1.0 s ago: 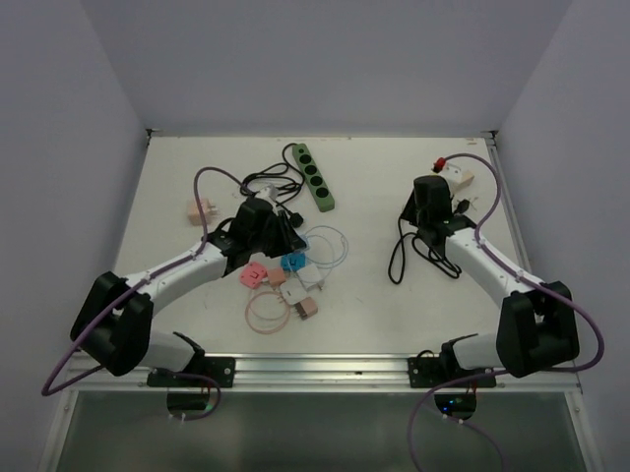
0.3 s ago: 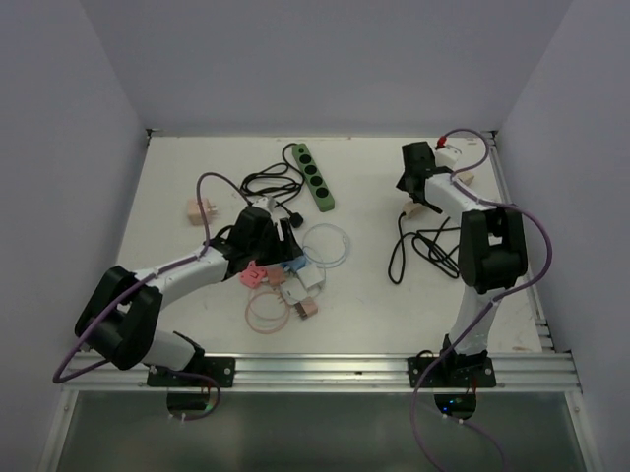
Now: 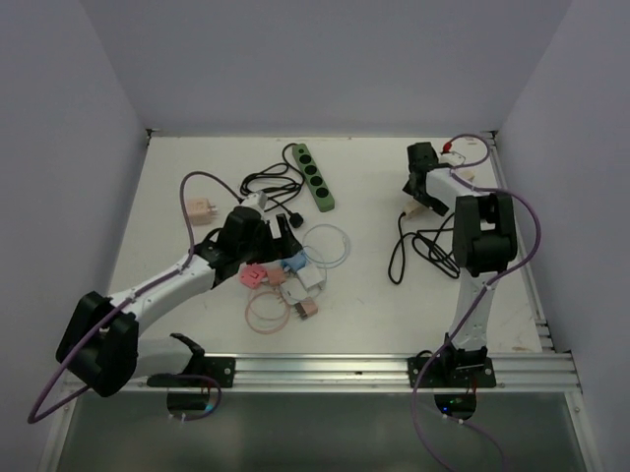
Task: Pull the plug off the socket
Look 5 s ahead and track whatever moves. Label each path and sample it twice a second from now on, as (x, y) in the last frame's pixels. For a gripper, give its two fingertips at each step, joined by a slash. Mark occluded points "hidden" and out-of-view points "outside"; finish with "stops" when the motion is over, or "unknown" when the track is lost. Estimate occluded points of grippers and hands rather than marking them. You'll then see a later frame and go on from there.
beige power strip with red sockets: (439, 195) (439, 193) (399, 199) (366, 211) (352, 228) (352, 230) (344, 229) (329, 230) (398, 211) (448, 206) (454, 206)
yellow plug: hidden hidden hidden (348, 201) (334, 219) (331, 223) (326, 225) (313, 231) (291, 231) (287, 246) (286, 262)
robot's left gripper: (271, 251)/(300, 246) (254, 242)/(284, 237) (257, 247)/(286, 241) (282, 236)/(308, 228) (316, 227)/(340, 220) (333, 223)/(340, 221) (326, 225)/(333, 222) (309, 233)/(316, 231) (282, 231)/(288, 228) (287, 248)/(294, 246) (282, 261)/(290, 259)
robot's right gripper: (418, 195)/(443, 210) (422, 198)/(429, 203) (402, 219)/(412, 220) (356, 231)/(366, 228) (346, 246)/(355, 241) (347, 248)/(356, 243) (344, 246)/(354, 242) (332, 247)/(343, 241) (390, 225)/(390, 225) (401, 220)/(401, 220) (398, 219)/(412, 222)

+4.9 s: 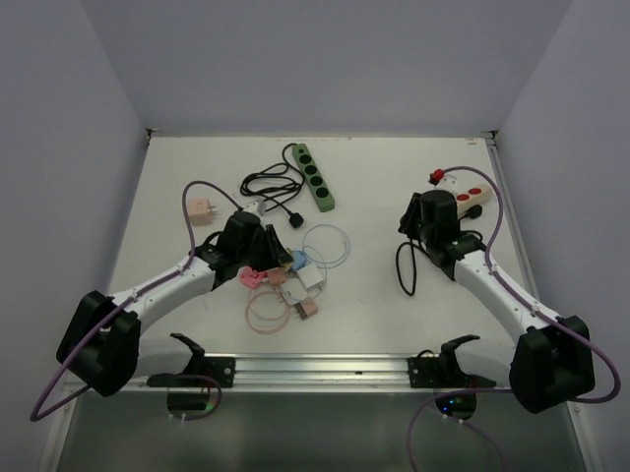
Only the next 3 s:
yellow plug: (285, 261) (289, 273) (293, 286) (294, 291) stops
robot's left gripper: (283, 260)/(290, 258) (273, 261)/(294, 257) (255, 247)/(285, 242) (196, 217)/(233, 209) (152, 234)/(189, 220) (151, 241)/(189, 225) (150, 242)/(187, 225)
robot's right gripper: (402, 219)/(412, 222) (367, 221)/(385, 225) (362, 230)/(378, 228) (394, 223)/(424, 217) (429, 229)/(466, 229) (433, 231)/(471, 233) (433, 230)/(471, 232)

